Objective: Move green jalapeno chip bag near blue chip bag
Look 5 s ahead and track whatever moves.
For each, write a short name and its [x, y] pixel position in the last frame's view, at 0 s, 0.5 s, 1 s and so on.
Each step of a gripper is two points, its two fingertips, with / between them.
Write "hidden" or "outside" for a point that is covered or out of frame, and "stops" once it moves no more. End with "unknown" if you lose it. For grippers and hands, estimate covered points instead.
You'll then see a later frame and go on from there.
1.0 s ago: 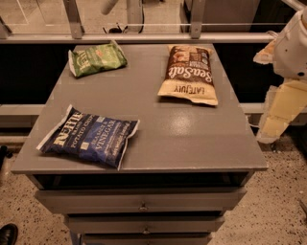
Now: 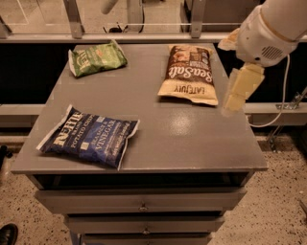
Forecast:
robot gripper: [227, 113]/[219, 45] [198, 95]/[194, 33] [184, 87]/[184, 27] [165, 85]/[172, 31] [147, 84]/[160, 34] [125, 74]/[144, 31] [105, 68]/[127, 33] [98, 70]/[119, 38] [91, 71]/[111, 42] [94, 67]/[108, 46] [97, 62]/[105, 51]

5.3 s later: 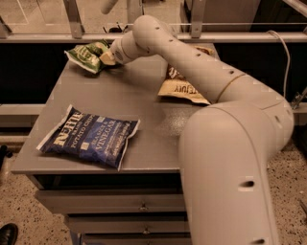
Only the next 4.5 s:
green jalapeno chip bag: [91, 56] [90, 53] [84, 58] [70, 74] [56, 86] [53, 97] [54, 100] [61, 93] [64, 91] [65, 90]
robot gripper: [100, 59]/[103, 54] [102, 55]/[105, 50] [99, 57]/[102, 52] [86, 71]/[89, 63] [72, 82]/[76, 73] [70, 93]/[73, 84] [71, 98]/[73, 89] [74, 103]/[81, 78] [82, 104]/[94, 66] [90, 104]/[104, 56]

